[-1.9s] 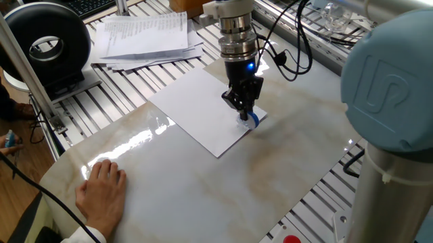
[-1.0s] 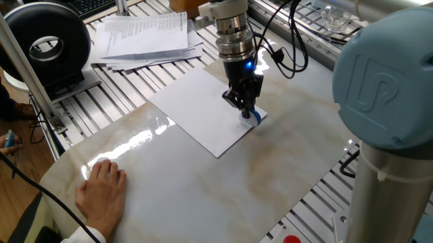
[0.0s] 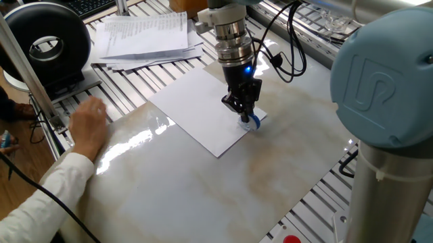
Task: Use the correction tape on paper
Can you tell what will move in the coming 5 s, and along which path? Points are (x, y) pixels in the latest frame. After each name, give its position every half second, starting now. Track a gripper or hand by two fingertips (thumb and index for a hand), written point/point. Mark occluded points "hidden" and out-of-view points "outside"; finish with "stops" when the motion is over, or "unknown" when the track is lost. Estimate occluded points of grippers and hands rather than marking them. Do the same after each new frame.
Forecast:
human hand: (74, 113)/(93, 97) (89, 108)/(115, 97) (106, 100)/(139, 94) (127, 93)/(163, 93) (137, 93)/(171, 91) stops

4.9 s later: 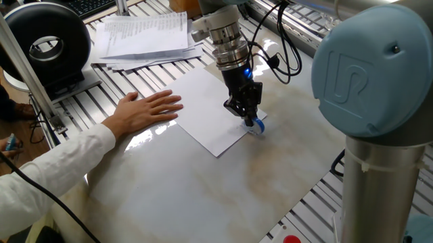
blue and clear correction tape: (254, 126) (256, 129) (256, 127) (253, 122) (250, 113) (238, 102) (227, 94) (219, 90) (214, 87) (209, 85) (205, 82)
human hand: (137, 93)/(171, 91) (137, 93)/(171, 91) (137, 93)/(171, 91) (137, 93)/(171, 91) (137, 93)/(171, 91) (137, 93)/(171, 91) (137, 93)/(171, 91) (137, 93)/(171, 91) (137, 91)/(171, 92) (138, 88)/(172, 93) (164, 83)/(194, 93)
gripper: (251, 123)/(252, 123) (253, 124)/(253, 123) (254, 125)/(254, 125) (251, 119)/(252, 118) (248, 112)/(248, 111) (241, 102)/(241, 102) (227, 93)/(227, 93) (217, 88)/(218, 87) (211, 86)/(212, 84) (207, 84)/(208, 82) (203, 82)/(205, 79)

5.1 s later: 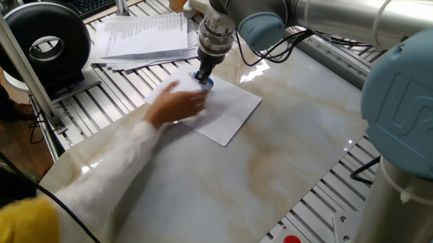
blue and clear correction tape: (204, 82) (201, 78) (201, 76) (199, 75) (200, 74) (203, 74) (206, 75) (209, 74) (215, 79) (232, 86) (248, 91)
blank white paper sheet: (206, 102) (206, 99) (206, 99) (206, 99) (202, 94) (202, 94) (202, 95) (202, 95) (202, 95) (201, 96) (200, 99)
human hand: (177, 82)/(206, 92) (189, 76)/(214, 83) (190, 74)/(215, 81) (187, 78)/(212, 74) (183, 74)/(214, 72) (188, 74)/(217, 72) (190, 75)/(221, 77) (177, 74)/(205, 80) (151, 79)/(174, 74) (156, 83)/(182, 77) (163, 83)/(190, 79)
gripper: (202, 82)/(204, 79) (199, 81)/(202, 77) (196, 83)/(201, 72) (195, 81)/(200, 70) (196, 81)/(201, 71) (201, 81)/(204, 73) (205, 81)/(208, 73) (208, 79)/(209, 75) (212, 81)/(213, 81) (234, 87)/(234, 87) (249, 95)/(249, 94)

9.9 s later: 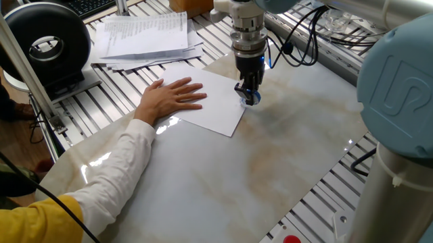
blue and clear correction tape: (251, 99) (249, 93) (245, 91) (244, 92) (245, 94) (247, 95) (248, 96) (249, 96) (250, 97) stops
gripper: (251, 102)/(251, 102) (250, 97)/(250, 97) (245, 95)/(246, 94) (244, 96)/(245, 96) (247, 97)/(247, 97) (248, 98)/(248, 98) (248, 99)/(248, 99) (249, 100)/(249, 99) (250, 100)/(250, 100) stops

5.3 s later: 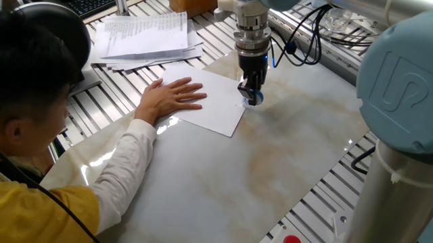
gripper: (253, 102)/(254, 102) (250, 98)/(250, 98) (245, 97)/(245, 97) (246, 98)/(246, 98) (247, 100)/(247, 99) (249, 101)/(249, 100) (250, 101)/(250, 101) (252, 102)/(252, 102) (253, 103)/(253, 102) (250, 101)/(250, 100) (244, 101)/(244, 101)

